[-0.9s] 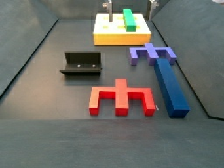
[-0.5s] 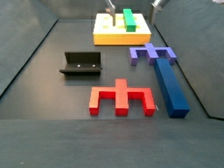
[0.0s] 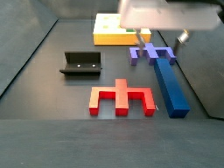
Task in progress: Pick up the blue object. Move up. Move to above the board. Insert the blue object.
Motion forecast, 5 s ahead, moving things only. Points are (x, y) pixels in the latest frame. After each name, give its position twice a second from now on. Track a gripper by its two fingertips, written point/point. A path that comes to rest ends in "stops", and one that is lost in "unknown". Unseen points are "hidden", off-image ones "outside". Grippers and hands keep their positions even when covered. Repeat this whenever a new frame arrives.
long blue bar: (171, 88) (171, 88) (171, 88) (171, 88) (171, 87) (171, 84) (172, 80) (173, 76) (181, 59) (211, 13) hidden
gripper: (141, 54)/(173, 54) (157, 69)/(187, 71) (153, 79)/(183, 81) (153, 84)/(182, 85) (161, 83)/(174, 83) (162, 82)/(175, 81) (161, 78)/(174, 78) (160, 77)/(173, 76) (166, 60)/(180, 60) outside outside

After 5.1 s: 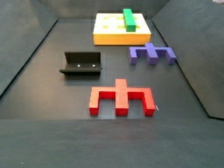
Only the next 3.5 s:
long blue bar: hidden hidden hidden hidden hidden (109, 5) (111, 13) (113, 18)
gripper: outside outside outside outside outside (105, 0)/outside (106, 13)/(114, 13) (108, 18)/(116, 17)

